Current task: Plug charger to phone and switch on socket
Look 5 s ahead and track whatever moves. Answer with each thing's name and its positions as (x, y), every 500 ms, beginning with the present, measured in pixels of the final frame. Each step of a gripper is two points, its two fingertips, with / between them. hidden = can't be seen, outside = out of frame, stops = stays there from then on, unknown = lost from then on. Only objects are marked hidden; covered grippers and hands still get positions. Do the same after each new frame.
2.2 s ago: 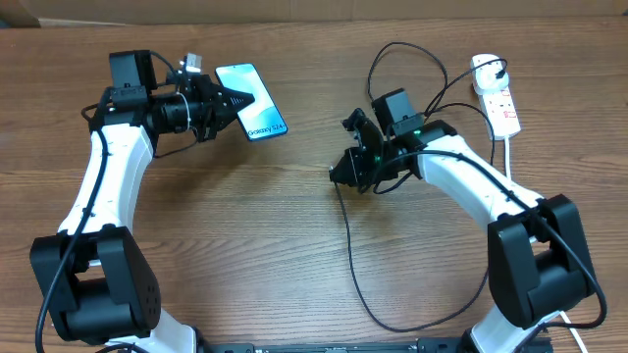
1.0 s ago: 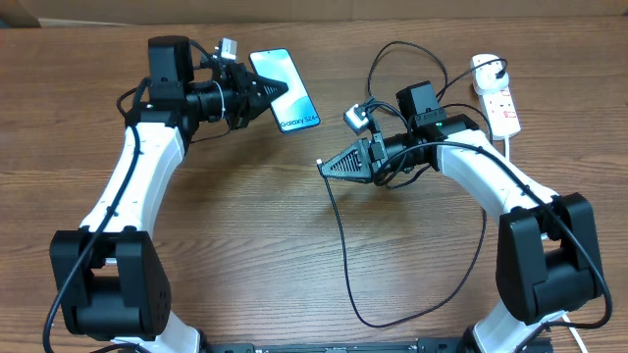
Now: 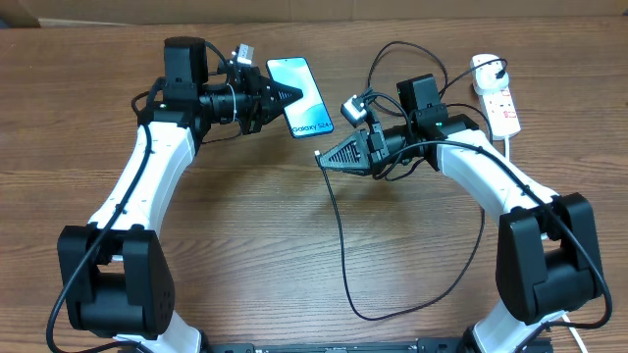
Galaxy smartphone with blue screen: (299, 97) (301, 99) (299, 88) (305, 90) (311, 93) (316, 96) (316, 98) stops
black charger cable plug: (319, 159) (325, 150) (325, 150) (326, 149) (325, 147) stops
robot's left gripper: (299, 96)/(299, 96) (301, 97)/(301, 97) (299, 88)/(299, 88) (305, 89)/(305, 89) (312, 93)/(312, 93) (314, 95)/(314, 95) stops
robot's right gripper: (322, 165)/(322, 165) (328, 156)/(328, 156) (328, 156)/(328, 156) (329, 155)/(329, 155) (328, 155)/(328, 155) (328, 151)/(328, 151) stops

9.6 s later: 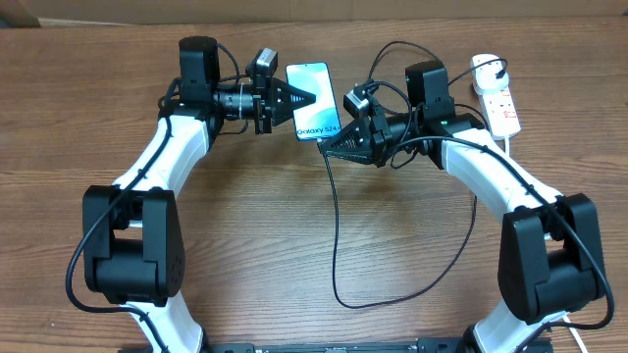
Galaxy smartphone with blue screen: (313, 101) (313, 101) (313, 101) (312, 100) (312, 100) (311, 100) (310, 102) (309, 101) (288, 97) (249, 98) (233, 111)
black charger cable plug: (321, 145) (321, 145) (321, 145) (321, 145) (321, 144) (321, 144) (322, 145) (305, 156) (294, 163) stops
robot's left gripper: (315, 102)/(315, 102) (315, 102)/(315, 102) (314, 102)/(314, 102) (314, 102)/(314, 102) (314, 103)/(314, 103) (314, 104)/(314, 104) (314, 106)/(314, 106) (321, 112)/(321, 112) (273, 88)/(273, 88) (260, 99)/(260, 99) (234, 116)/(234, 115)
robot's right gripper: (324, 151)/(324, 151) (324, 151)/(324, 151) (324, 151)/(324, 151) (323, 148)/(323, 148) (323, 147)/(323, 147) (323, 146)/(323, 146) (323, 145)/(323, 145) (323, 142)/(323, 144) (321, 133)/(324, 147) (301, 160)/(321, 169) (293, 159)/(320, 159)

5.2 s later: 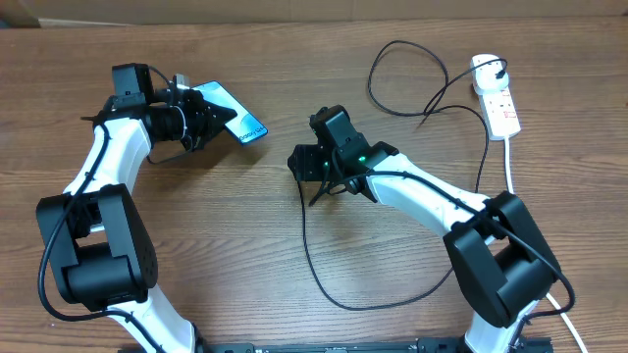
Galaxy smartphone with blue screen: (229, 113) (230, 112) (231, 112) (232, 111) (233, 111) (234, 109) (238, 99) (249, 96) (263, 99) stops
black charger cable plug: (294, 163) (294, 163) (294, 163) (299, 157) (303, 151) (291, 149) (289, 154) (289, 156) (287, 147) (288, 146) (294, 146)
robot's left gripper: (234, 116)/(234, 116) (235, 116)/(235, 116) (236, 115)/(236, 115) (236, 115)/(236, 115) (238, 115)/(238, 115) (239, 114)/(239, 114) (243, 101)/(243, 101) (259, 100)/(259, 100) (267, 102)/(267, 102) stops
robot's right gripper: (294, 163)/(318, 162) (289, 166)/(312, 166) (285, 167)/(303, 168) (293, 172)/(293, 172) (307, 155)/(307, 155) (292, 156)/(292, 156) (293, 166)/(293, 166) (295, 170)/(295, 170) (294, 161)/(294, 161) (294, 161)/(294, 161) (299, 157)/(299, 157)

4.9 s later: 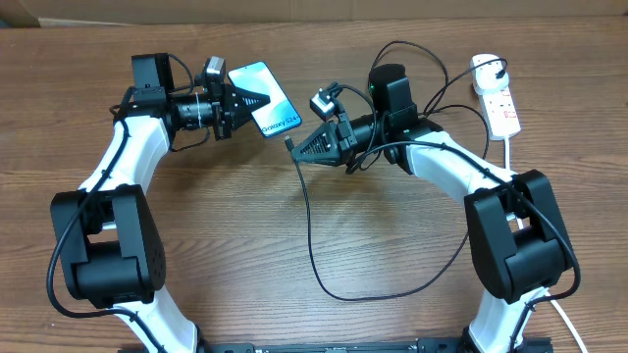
Galaxy smartphone with blue screen: (265, 99) (247, 95) (246, 95) (246, 95) (247, 95) (247, 95) (248, 95) (248, 95) (248, 95) (252, 89) (284, 100)
black charger cable plug: (289, 142) (326, 170) (350, 183) (351, 180) (351, 180) (351, 180) (350, 180) (349, 181) (314, 177) (301, 177) (301, 177)
robot's left gripper: (267, 102)/(267, 102) (252, 98)/(252, 98) (251, 98)/(251, 98) (251, 98)/(251, 98) (252, 98)/(252, 98) (252, 98)/(252, 98) (252, 98)/(252, 98) (252, 98)/(252, 98) (253, 98)/(253, 98) (256, 93)/(256, 93) (286, 104)/(286, 104)
robot's right gripper: (295, 157)/(295, 157) (326, 181)/(326, 181) (352, 190)/(360, 194) (352, 177)/(362, 182) (350, 179)/(358, 183) (352, 178)/(357, 181) (350, 180)/(353, 182) (352, 184)/(353, 185) (313, 178)/(313, 178) (303, 181)/(303, 181) (303, 181)/(303, 181)

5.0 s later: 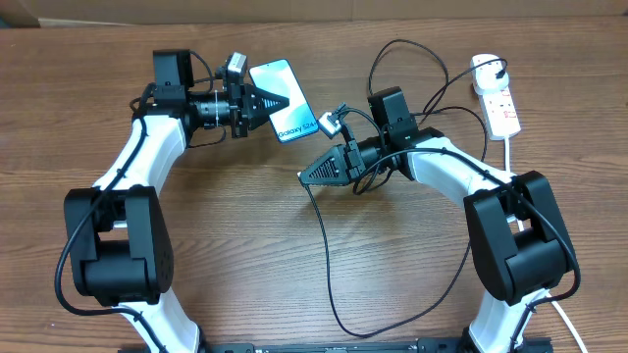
Galaxy smartphone with blue screen: (284, 100) (275, 100) (274, 99) (275, 100) (276, 100) (276, 100) (272, 99) (267, 98) (268, 97) (270, 95) (282, 99)
black charger cable plug: (301, 177) (336, 187) (357, 187) (357, 187) (357, 188) (357, 189) (355, 192) (352, 190) (330, 190) (303, 190) (314, 171)
robot's left gripper: (286, 104)/(286, 104) (279, 103)/(279, 103) (278, 103)/(278, 103) (279, 103)/(279, 103) (280, 104)/(280, 103) (280, 104)/(280, 103) (275, 102)/(275, 102) (271, 101)/(271, 101) (272, 98)/(272, 98) (275, 99)/(275, 99) (286, 103)/(286, 103)
robot's right gripper: (303, 181)/(303, 181) (337, 185)/(345, 187) (352, 185)/(369, 189) (357, 184)/(371, 189) (354, 187)/(365, 192) (355, 190)/(364, 194) (351, 193)/(358, 196) (354, 192)/(354, 192) (324, 196)/(324, 196) (302, 200)/(302, 200) (317, 182)/(317, 182)

